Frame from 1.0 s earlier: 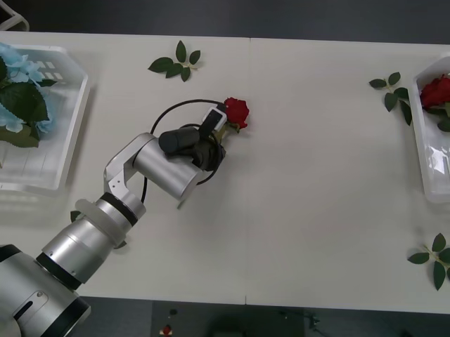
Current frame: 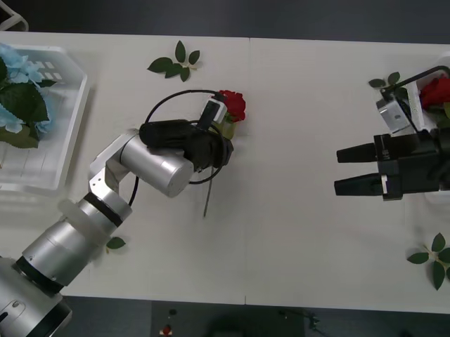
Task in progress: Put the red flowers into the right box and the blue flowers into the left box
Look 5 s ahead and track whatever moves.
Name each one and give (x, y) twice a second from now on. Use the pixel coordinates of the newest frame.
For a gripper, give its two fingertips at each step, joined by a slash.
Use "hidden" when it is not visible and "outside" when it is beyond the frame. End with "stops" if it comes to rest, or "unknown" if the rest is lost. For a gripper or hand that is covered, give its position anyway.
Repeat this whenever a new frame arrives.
red rose with stem: (222, 139) (198, 110) (209, 97) (241, 87) (264, 76) (272, 81) (295, 98) (298, 102) (297, 93) hidden hidden
robot's left gripper: (222, 141)/(222, 141) (206, 114)/(206, 114) (191, 99)/(191, 99) (246, 81)/(246, 81) (265, 73)/(265, 73) (283, 81)/(283, 81) (300, 100)/(300, 100) (300, 99)/(300, 99) (292, 93)/(291, 96) (207, 96)/(206, 97) (118, 106)/(112, 99)
robot's right gripper: (337, 183)/(339, 157) (301, 200)/(303, 168) (301, 198)/(302, 167) (300, 195)/(301, 165) (282, 191)/(283, 168) (260, 173)/(264, 158) (239, 167)/(246, 157) (243, 161)/(243, 161) (243, 161)/(243, 160) (256, 143)/(256, 143) (432, 98)/(433, 98)

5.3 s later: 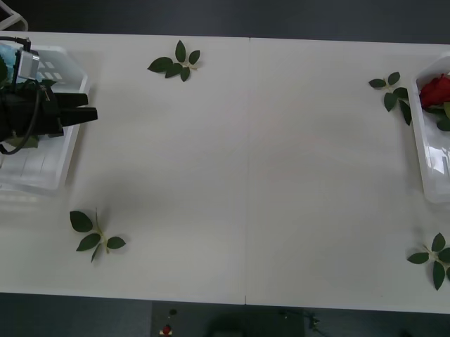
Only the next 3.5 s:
robot's left gripper: (95, 112)/(87, 99) (85, 106)/(82, 99) (142, 139)/(140, 123) (166, 162)/(160, 133) (177, 136)/(165, 111) (173, 135)/(162, 110) (152, 141)/(149, 118) (158, 159)/(158, 130)
robot's right gripper: outside outside outside (424, 111)/(446, 110) (353, 142)/(353, 121) (306, 169)/(310, 136) (296, 173)/(299, 137) (296, 173)/(299, 137)

